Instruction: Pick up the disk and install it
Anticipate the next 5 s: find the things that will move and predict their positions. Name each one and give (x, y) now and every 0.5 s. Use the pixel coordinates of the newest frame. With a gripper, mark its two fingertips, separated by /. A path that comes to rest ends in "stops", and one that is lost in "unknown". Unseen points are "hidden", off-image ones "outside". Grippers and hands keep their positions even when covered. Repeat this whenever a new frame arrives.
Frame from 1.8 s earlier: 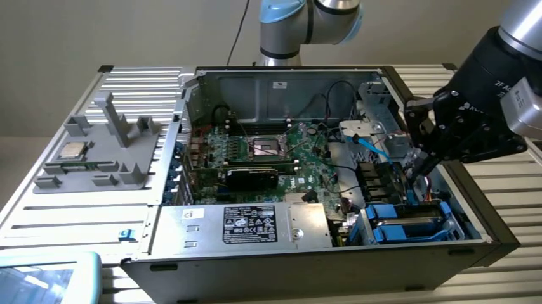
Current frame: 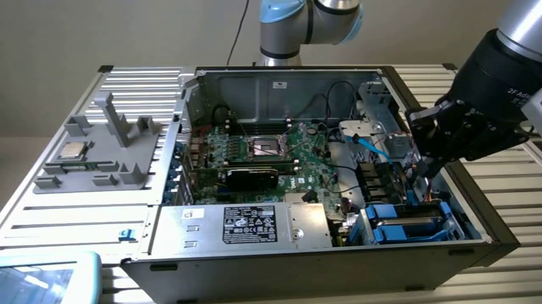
gripper: (426, 169)/(426, 169) (425, 170)/(425, 170) (424, 171)/(424, 171) (422, 173)/(423, 173) (422, 176)/(422, 176) (421, 181)/(421, 181) (419, 183)/(420, 183) (419, 185)/(420, 185) (420, 187)/(420, 187) (417, 190)/(417, 190) (415, 192)/(416, 192)

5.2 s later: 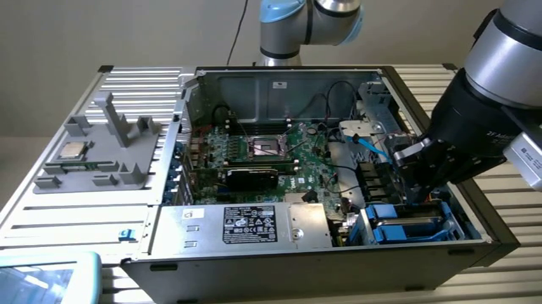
gripper: (415, 193)/(416, 193) (414, 196)/(415, 196) (413, 198)/(414, 198) (422, 189)/(422, 189) (431, 189)/(432, 189) (430, 193)/(430, 193) (428, 198)/(429, 198) (427, 200)/(427, 200) (433, 192)/(434, 192) (436, 181)/(436, 181) (434, 172)/(434, 172)

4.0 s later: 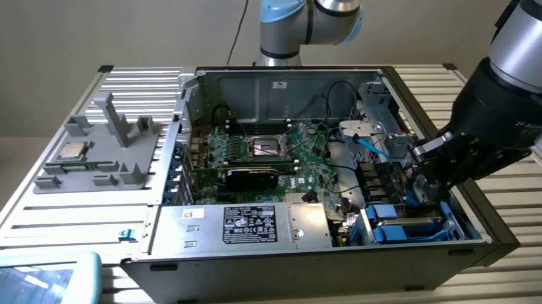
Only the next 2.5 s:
gripper: (433, 192)/(434, 192) (436, 181)/(436, 181) (434, 172)/(434, 172) (427, 163)/(427, 163) (417, 153)/(417, 153) (415, 151)/(415, 151)

